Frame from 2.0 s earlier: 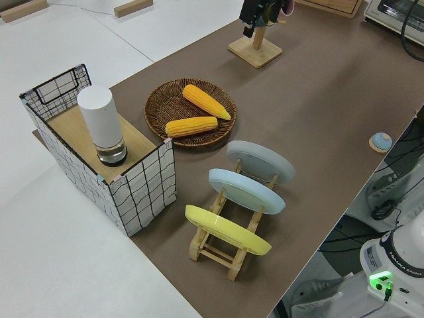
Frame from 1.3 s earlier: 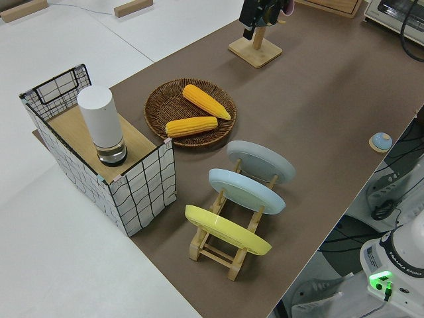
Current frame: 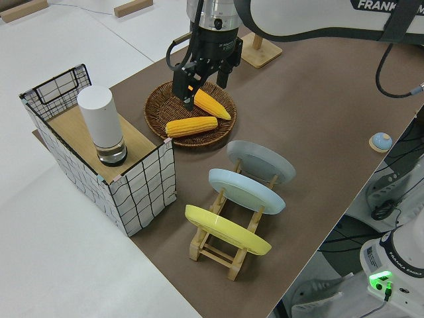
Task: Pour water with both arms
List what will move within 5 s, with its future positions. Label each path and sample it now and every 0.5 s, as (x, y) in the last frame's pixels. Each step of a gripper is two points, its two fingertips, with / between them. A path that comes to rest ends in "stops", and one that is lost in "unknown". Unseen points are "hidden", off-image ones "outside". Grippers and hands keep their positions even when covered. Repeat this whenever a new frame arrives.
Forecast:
robot's left gripper: (218, 90)/(187, 111) (200, 117)/(165, 140) (179, 125)/(140, 148) (152, 128)/(111, 152) (141, 118)/(102, 144) (133, 121)/(95, 147) (134, 118)/(98, 143) (123, 117)/(86, 142) (121, 119)/(84, 143) (122, 123)/(87, 147) (122, 122)/(87, 146)
robot's right gripper: outside outside outside outside outside outside/(295, 3) outside/(291, 5) outside/(289, 1) outside/(288, 1) stops

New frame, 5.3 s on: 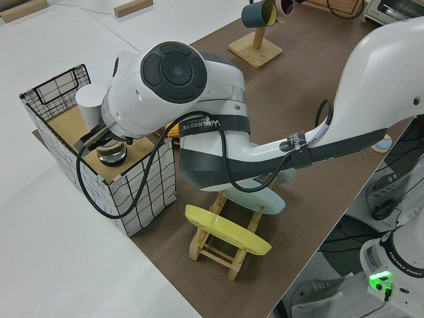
robot's left gripper: (119, 117)/(84, 141) (118, 115)/(82, 138) (119, 116)/(84, 139) (113, 120)/(88, 137) stops
robot's right gripper: outside/(285, 3) outside/(285, 1) outside outside outside outside outside stops

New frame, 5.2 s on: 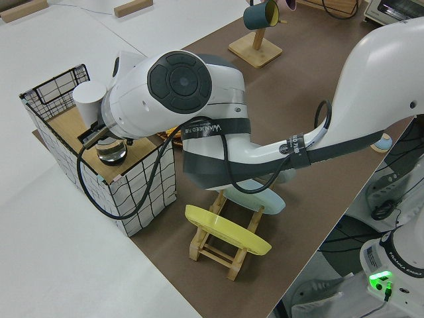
white and clear water bottle: (101, 123) (101, 123) (101, 123) (101, 122) (101, 121) (102, 115) (103, 105) (106, 94) (119, 77) (133, 60) (149, 46)
robot's left gripper: (111, 121)/(88, 137) (111, 121)/(88, 137) (111, 120)/(88, 137) (111, 120)/(88, 136) (112, 119)/(89, 135) (113, 112)/(91, 129) (114, 105)/(91, 123) (117, 92)/(94, 109) (123, 77)/(100, 95) (139, 61)/(115, 78) (168, 41)/(145, 59)

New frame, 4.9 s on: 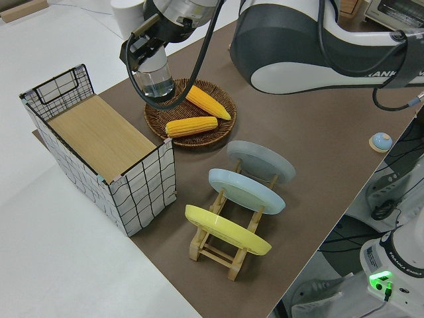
white and clear water bottle: (143, 48) (166, 42) (188, 36) (213, 33) (237, 39) (249, 56) (254, 63) (254, 66) (254, 69) (264, 78) (277, 88)
pink mug: hidden hidden hidden hidden (312, 48) (297, 76) (284, 98) (278, 108) (276, 110) stops
robot's left gripper: (160, 45)/(137, 63) (175, 39)/(153, 56) (191, 42)/(171, 58) (221, 30)/(204, 45) (244, 40)/(229, 54) (255, 60)/(241, 73) (260, 64)/(246, 77) (260, 66)/(245, 79) (259, 70)/(245, 83) (270, 80)/(256, 93) (282, 89)/(267, 101)
robot's right gripper: outside outside (336, 3)/(335, 3) (343, 13)/(342, 13) (330, 46)/(329, 46) (310, 81)/(309, 81) (297, 97)/(296, 97) (290, 110)/(289, 110) (289, 109)/(288, 109) (291, 111)/(285, 109) (298, 110)/(278, 105)

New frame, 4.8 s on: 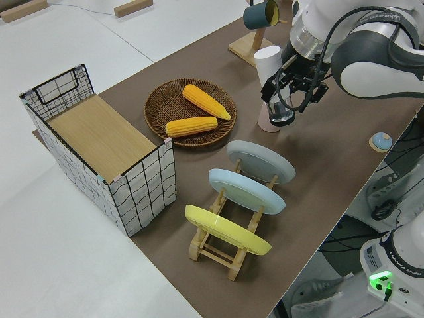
white and clear water bottle: (274, 86) (281, 91) (289, 96) (295, 98) (296, 105) (297, 113) (296, 116) (296, 117) (295, 118) (296, 116) (298, 114)
robot's left gripper: (279, 87)/(265, 99) (287, 93)/(272, 105) (294, 99)/(279, 110) (301, 98)/(285, 107) (305, 110)/(290, 119) (303, 118)/(288, 127) (302, 116)/(288, 124) (303, 116)/(288, 124) (301, 119)/(286, 127) (302, 119)/(288, 127) (306, 116)/(291, 124)
robot's right gripper: (297, 111)/(280, 107) (296, 106)/(276, 100) (302, 80)/(279, 73) (327, 26)/(307, 27) outside/(326, 3) outside outside outside outside outside outside

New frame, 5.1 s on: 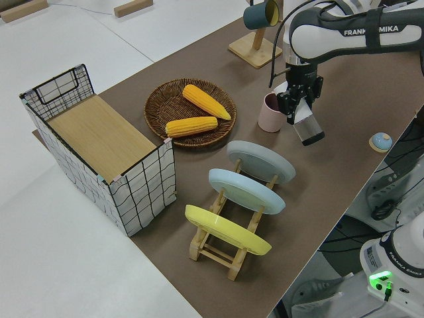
white and clear water bottle: (299, 113) (299, 114) (301, 114) (302, 114) (304, 113) (303, 115) (301, 116) (298, 118) (279, 104) (253, 81) (227, 58)
robot's left gripper: (306, 115)/(291, 124) (306, 116)/(291, 125) (309, 117)/(294, 125) (311, 117)/(296, 126) (312, 115)/(297, 124) (310, 113)/(295, 122) (308, 115)/(293, 124) (307, 121)/(293, 130) (284, 114)/(272, 126) (255, 97)/(243, 110) (230, 58)/(219, 73)

